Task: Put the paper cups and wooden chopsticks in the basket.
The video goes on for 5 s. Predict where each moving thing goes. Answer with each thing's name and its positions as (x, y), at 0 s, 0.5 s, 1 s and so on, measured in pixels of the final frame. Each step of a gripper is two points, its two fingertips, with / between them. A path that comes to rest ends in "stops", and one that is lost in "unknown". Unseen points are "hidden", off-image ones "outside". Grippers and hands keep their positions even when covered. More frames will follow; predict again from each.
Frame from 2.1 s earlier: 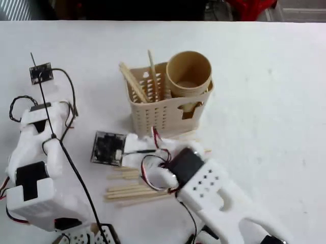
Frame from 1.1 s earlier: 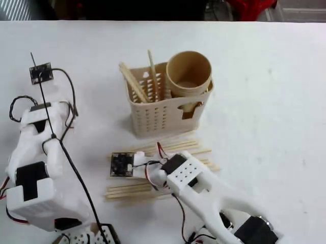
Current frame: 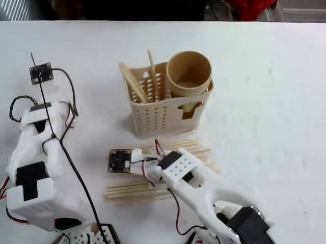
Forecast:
wooden chopstick: (163, 173) (163, 172) (163, 172) (137, 111) (111, 48) (122, 64) (133, 79) (142, 91) stops
right gripper: (145, 174)/(145, 168) (145, 171)/(145, 169) (145, 170)/(145, 168) (124, 102)/(126, 100) (107, 46)/(111, 43) (117, 91)/(120, 85) (127, 135)/(129, 126) (136, 171)/(137, 161) (141, 173)/(142, 166) (145, 174)/(145, 171) (144, 170)/(144, 168)

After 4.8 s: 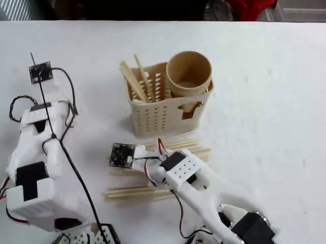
wooden chopstick: (163, 173) (161, 167) (140, 91) (133, 57) hidden (138, 84) stops
wooden chopstick: (158, 190) (158, 190) (158, 190) (158, 190) (158, 190) (158, 190) (158, 190) (158, 190) (158, 190) (157, 173) (157, 165)
wooden chopstick: (166, 198) (166, 198) (166, 198) (166, 198) (166, 198) (166, 198) (166, 198) (166, 198) (166, 198) (165, 180) (164, 171)
wooden chopstick: (157, 195) (157, 195) (157, 195) (157, 195) (157, 195) (157, 195) (157, 195) (157, 195) (157, 195) (157, 178) (157, 169)
wooden chopstick: (159, 186) (159, 186) (159, 186) (159, 186) (159, 186) (159, 186) (159, 186) (159, 186) (159, 186) (158, 171) (158, 164)
pile of wooden chopsticks: (159, 167) (159, 167) (159, 167) (159, 167) (159, 167) (159, 167) (159, 167) (159, 167) (159, 167) (158, 159) (158, 155)
right gripper: (145, 173)/(145, 171) (142, 164)/(142, 162) (117, 75)/(122, 71) (112, 34)/(117, 32) (112, 23)/(121, 17) (131, 67)/(142, 59) (144, 140)/(149, 130) (146, 187)/(147, 176) (147, 200)/(147, 190) (149, 181)/(149, 173) (148, 166)/(149, 158)

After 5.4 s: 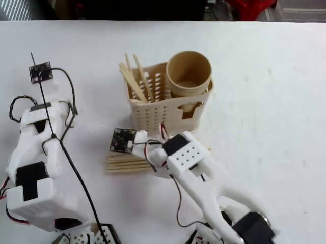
wooden chopstick: (157, 165) (157, 165) (157, 165) (157, 165) (157, 165) (157, 165) (157, 165) (157, 165) (157, 165) (157, 165) (159, 157)
right gripper: (145, 162)/(147, 152) (142, 155)/(144, 145) (144, 152)/(146, 143) (147, 149)/(149, 141) (146, 155)/(148, 146) (144, 165)/(145, 156) (142, 167)/(143, 159) (142, 165)/(143, 159) (142, 165)/(142, 161) (142, 165)/(142, 162) (143, 154)/(144, 151)

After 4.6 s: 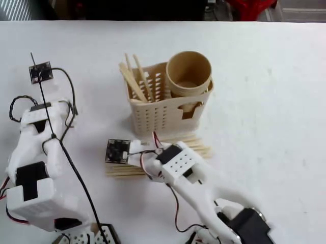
wooden chopstick: (157, 165) (159, 155) (135, 93) (124, 63) (134, 80) (140, 90) (140, 90) (140, 90) (140, 90) hidden hidden
wooden chopstick: (165, 175) (165, 175) (165, 175) (165, 175) (165, 175) (165, 175) (165, 175) hidden hidden hidden (127, 57)
wooden chopstick: (156, 172) (156, 172) (156, 172) (156, 172) (156, 172) (156, 172) (156, 172) hidden (156, 175) (156, 178) (155, 180)
right gripper: (142, 165)/(142, 163) (144, 151)/(144, 148) (123, 87)/(126, 83) (119, 59)/(125, 53) (140, 84)/(149, 77) (148, 129)/(155, 119) (142, 175)/(144, 165) (144, 177)/(144, 171) (139, 154)/(141, 151) (128, 97)/(132, 94) (120, 51)/(127, 47)

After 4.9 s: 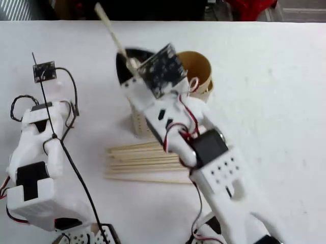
wooden chopstick: (127, 57) hidden (152, 84) (152, 84) (152, 84) (152, 84) (152, 84) (152, 84) (152, 84) (152, 84) hidden
wooden chopstick: (155, 180) (155, 180) (155, 180) (155, 180) hidden hidden hidden hidden (158, 173) (149, 117) (131, 51)
right gripper: (119, 52)/(125, 48) (122, 48)/(134, 40) (136, 75)/(150, 65) (142, 135)/(149, 124) (139, 177)/(140, 165) (139, 185)/(139, 175) (140, 183)/(140, 175) (139, 181)/(139, 177) (137, 167)/(137, 164) (129, 104)/(132, 101) (119, 35)/(125, 32)

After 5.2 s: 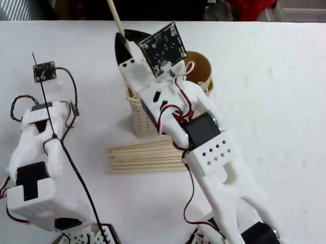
wooden chopstick: (131, 51) hidden (156, 81) (156, 81) (156, 81) (156, 81) (156, 81) hidden hidden hidden (153, 81)
wooden chopstick: (158, 169) (158, 169) (158, 169) (158, 169) (158, 169) (156, 164) (130, 111) (120, 58) hidden hidden (146, 86)
right gripper: (118, 33)/(124, 29) (123, 51)/(140, 43) (133, 144)/(138, 133) (138, 181)/(138, 170) (139, 176)/(139, 170) (137, 161)/(138, 159) (120, 108)/(123, 104) (113, 54)/(119, 50) (117, 39)/(125, 33) (126, 67)/(136, 58) (138, 127)/(146, 118)

